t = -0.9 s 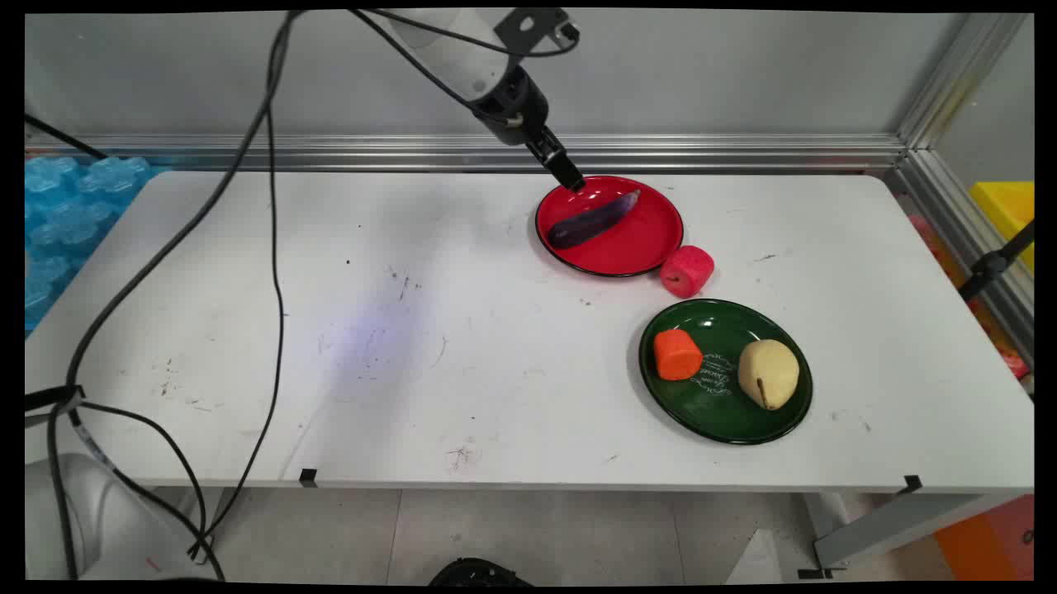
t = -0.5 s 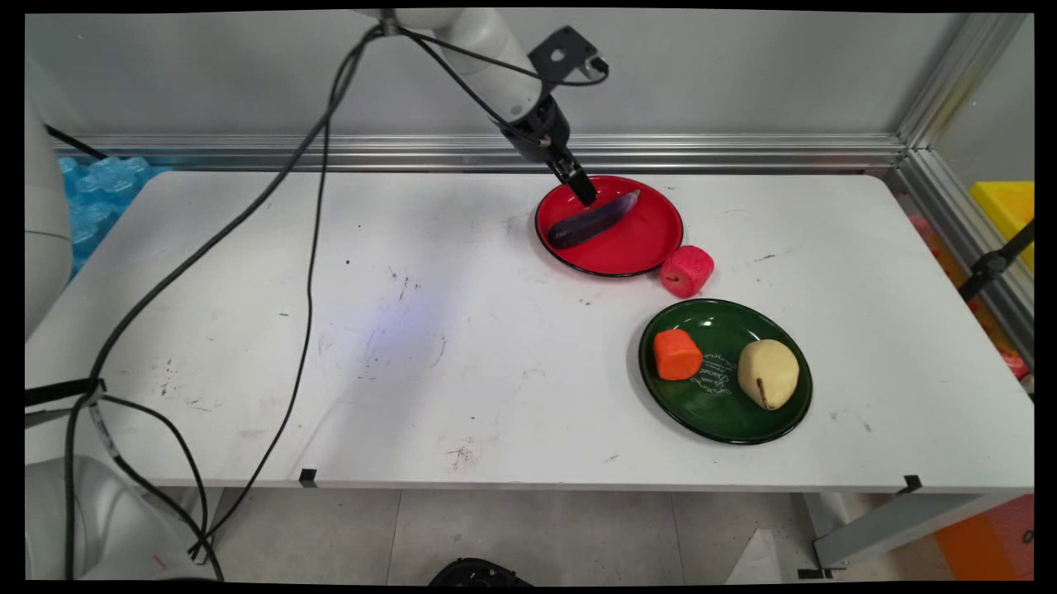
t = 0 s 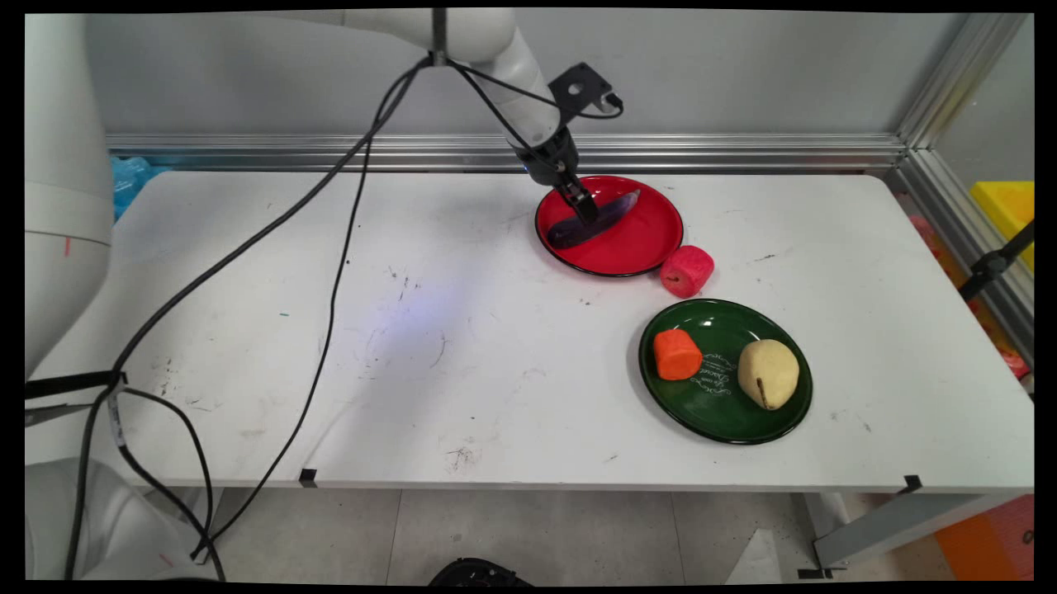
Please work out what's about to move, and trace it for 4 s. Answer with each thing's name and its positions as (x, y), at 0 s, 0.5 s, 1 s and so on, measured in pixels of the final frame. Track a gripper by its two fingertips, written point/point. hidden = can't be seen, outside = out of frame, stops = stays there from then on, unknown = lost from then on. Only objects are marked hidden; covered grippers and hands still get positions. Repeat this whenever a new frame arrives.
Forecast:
purple eggplant: (591, 223) (591, 223) (592, 215) (598, 197) (595, 180) (581, 183) (560, 219) (552, 261) (553, 301)
robot gripper: (590, 224)/(593, 210) (594, 232)/(587, 216) (591, 226)/(584, 210) (592, 210)/(586, 194) (581, 196)/(577, 179) (555, 198)/(555, 181) (521, 232)/(531, 216) (506, 271)/(521, 257) (504, 308)/(519, 294)

